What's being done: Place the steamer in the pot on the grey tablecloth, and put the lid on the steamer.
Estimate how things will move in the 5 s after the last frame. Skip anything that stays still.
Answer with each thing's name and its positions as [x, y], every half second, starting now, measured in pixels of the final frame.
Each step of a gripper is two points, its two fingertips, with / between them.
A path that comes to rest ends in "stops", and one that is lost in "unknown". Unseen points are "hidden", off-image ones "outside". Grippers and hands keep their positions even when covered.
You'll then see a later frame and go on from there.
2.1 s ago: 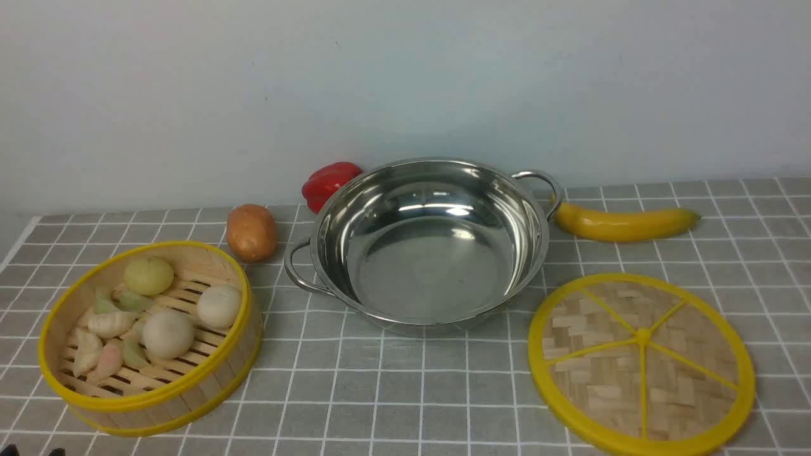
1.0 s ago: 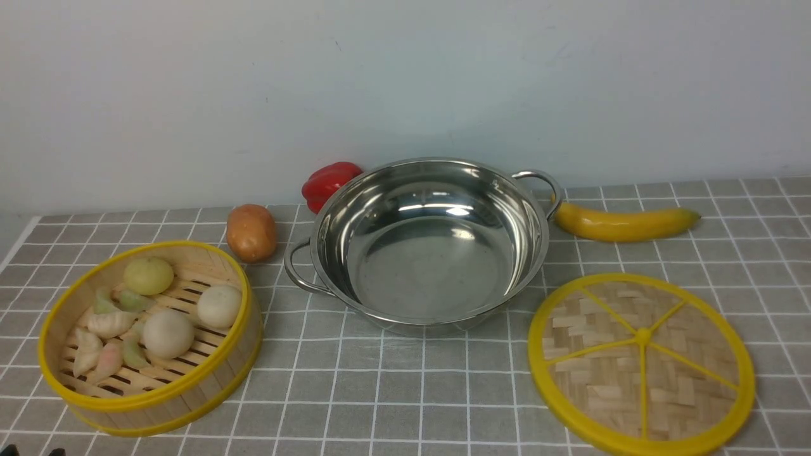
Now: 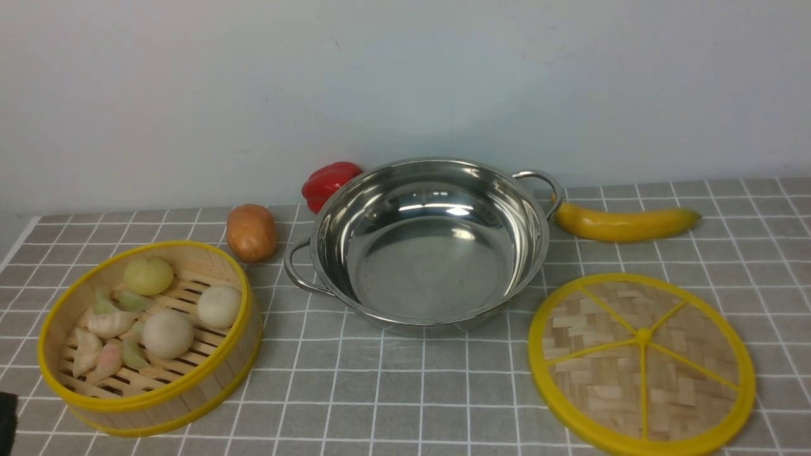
bamboo steamer basket with dumplings: [151, 337] [151, 337] [151, 337] [151, 337] [151, 337] [136, 317] [112, 284] [159, 255] [313, 233] [434, 220] [429, 238]
robot's left gripper: outside outside outside outside/[20, 290] [2, 323]/[31, 319] [27, 338]/[55, 333] [34, 346]/[40, 345] [26, 194]/[31, 193] [315, 173]/[320, 174] [351, 197]/[355, 198] [350, 228]/[355, 228]

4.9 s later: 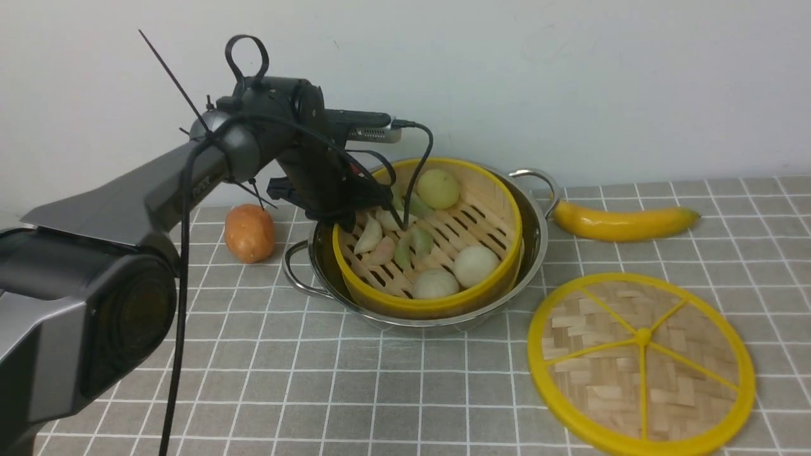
woven lid with yellow rim: [641, 362] [641, 362] [641, 362] [641, 362] [641, 362] [641, 362] [656, 348] [516, 224] [453, 224] [441, 231] [435, 229]
robot's left gripper: [349, 225]/[353, 226] [343, 229]/[366, 232] [299, 170]/[330, 177] [300, 62]/[300, 62] [88, 114]/[88, 114] outside outside outside outside stops
robot's right gripper: outside outside outside [709, 247]/[733, 249] [662, 317]/[687, 311] [638, 327]/[661, 321] [654, 344]/[668, 340] [521, 165]/[536, 161] [442, 200]/[454, 196] [431, 205]/[443, 200] [427, 202]/[439, 196]

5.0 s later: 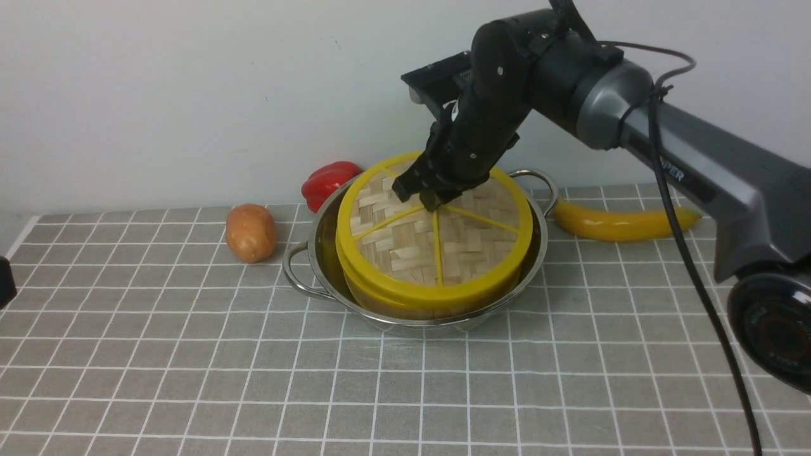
robot's left gripper: outside outside outside outside outside [55, 301]/[59, 303] [90, 306]/[95, 308] [87, 305]/[97, 309] stops
robot's right gripper: [427, 202]/[439, 196] [418, 200]/[429, 195] [413, 205]/[424, 199] [411, 207]/[425, 199] [399, 176]/[443, 154] outside outside [803, 256]/[805, 256] outside outside outside

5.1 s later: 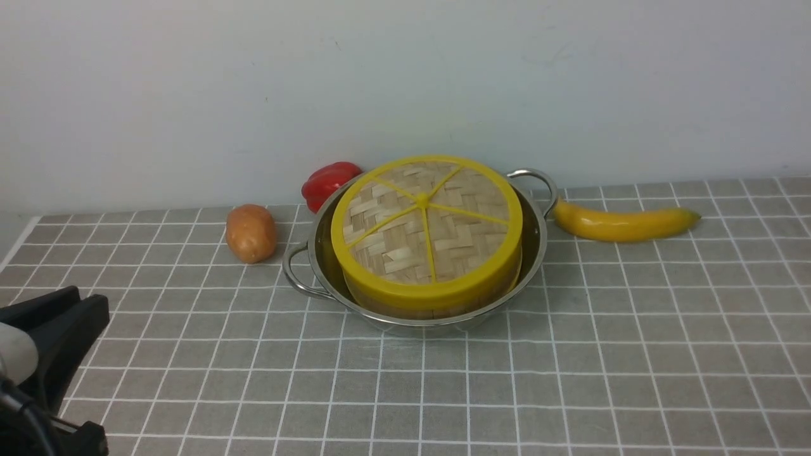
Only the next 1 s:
robot's left gripper: [81, 303]/[103, 311] outside/[26, 419] outside

